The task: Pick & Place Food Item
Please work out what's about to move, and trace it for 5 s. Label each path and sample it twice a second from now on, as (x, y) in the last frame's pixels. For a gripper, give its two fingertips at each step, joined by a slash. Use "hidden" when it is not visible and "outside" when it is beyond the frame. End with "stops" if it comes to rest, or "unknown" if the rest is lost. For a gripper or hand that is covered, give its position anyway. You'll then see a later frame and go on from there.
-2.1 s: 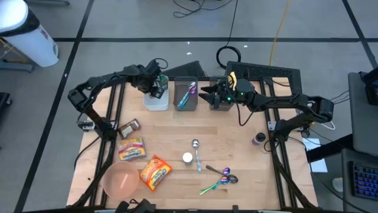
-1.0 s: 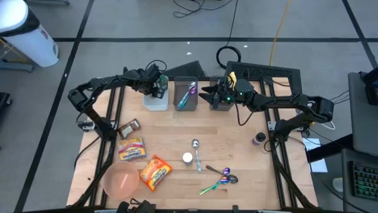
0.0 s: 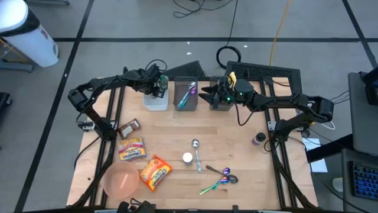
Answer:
robot's left gripper: (150, 91)/(156, 93) (150, 89)/(158, 91) (156, 93)/(163, 96) (161, 82)/(165, 85) (170, 101)/(169, 106) (171, 110)/(169, 115) (170, 104)/(168, 110) (171, 101)/(169, 106) (170, 98)/(168, 104) (168, 109)/(167, 116) (140, 113)/(144, 120)
robot's right gripper: (199, 94)/(201, 89) (199, 94)/(201, 89) (199, 94)/(201, 89) (199, 93)/(201, 88) (196, 98)/(199, 95) (195, 102)/(199, 97) (195, 105)/(198, 101) stops

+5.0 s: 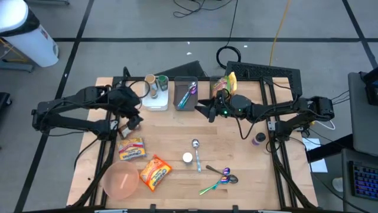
robot's left gripper: (140, 113)/(144, 120) (127, 117)/(133, 123) (129, 123)/(134, 128) (130, 128)/(135, 134) (135, 129)/(140, 134) (136, 126)/(140, 132) (135, 128)/(139, 134) (137, 131)/(137, 131) (149, 125)/(149, 125) (142, 115)/(143, 117) (139, 117)/(144, 125)

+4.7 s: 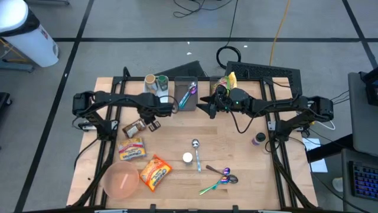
robot's left gripper: (142, 116)/(144, 120) (139, 117)/(144, 125) (146, 125)/(150, 131) (142, 129)/(146, 135) (144, 128)/(147, 133) (141, 126)/(143, 131) (143, 126)/(143, 127) (145, 127)/(145, 127) (139, 121)/(140, 123) (134, 124)/(138, 129) (133, 125)/(137, 130)

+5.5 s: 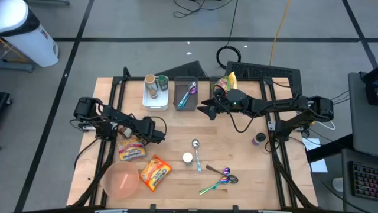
brown snack packet: (129, 129) (131, 129) (142, 128) (157, 121) (171, 110) (180, 89) (190, 69) (198, 66) (200, 67) stops
robot's left gripper: (132, 127)/(135, 130) (133, 128)/(133, 128) (145, 126)/(145, 126) (161, 119)/(161, 119) (174, 104)/(175, 104) (181, 80)/(181, 80) (188, 62)/(188, 62) (195, 62)/(195, 62) stops
robot's right gripper: (197, 107)/(201, 103) (197, 107)/(201, 103) (197, 107)/(201, 103) (197, 108)/(201, 102) (196, 106)/(197, 99) (193, 105)/(197, 94) (198, 90)/(208, 80) (199, 89)/(209, 78) (203, 84)/(208, 79) (205, 82)/(206, 81) (205, 82)/(205, 82)

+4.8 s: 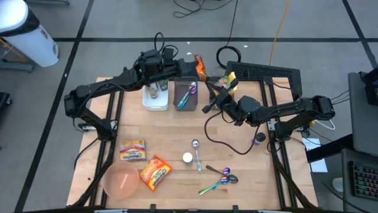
brown snack packet: (200, 68) (200, 69) (200, 70) (200, 82) (199, 94) (195, 100) (185, 98) (184, 97) (184, 97) (180, 95) (174, 94)
robot's left gripper: (197, 63)/(197, 63) (198, 65)/(199, 65) (196, 65)/(200, 66) (196, 66)/(199, 69) (196, 67)/(197, 73) (183, 71)/(185, 80) (178, 86)/(180, 94) (183, 92)/(185, 100) (185, 89)/(186, 97) (183, 89)/(184, 95) (183, 91)/(183, 92)
robot's right gripper: (205, 82)/(205, 82) (205, 82)/(205, 82) (205, 83)/(205, 83) (209, 81)/(209, 81) (207, 90)/(207, 90) (192, 97)/(192, 97) (184, 94)/(184, 94) (184, 92)/(184, 92) stops

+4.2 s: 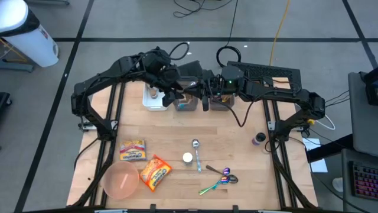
brown snack packet: (184, 96) (178, 95) (171, 93) (165, 91) (160, 92) (155, 93) (150, 95) (150, 96) (150, 98) stops
robot's left gripper: (183, 90)/(184, 97) (183, 91)/(183, 93) (182, 91)/(182, 91) (165, 87)/(165, 87) (156, 81)/(156, 81) (151, 90)/(151, 90) (145, 89)/(145, 89) (146, 91)/(146, 91) (150, 95)/(150, 95) (148, 96)/(148, 96) (146, 97)/(147, 97)
robot's right gripper: (184, 91)/(184, 91) (184, 90)/(184, 90) (184, 91)/(184, 88) (185, 87)/(186, 79) (191, 87)/(192, 80) (193, 89)/(195, 83) (195, 90)/(196, 86) (195, 90)/(196, 86) (195, 91)/(196, 86) (194, 91)/(196, 87) (193, 95)/(194, 90)

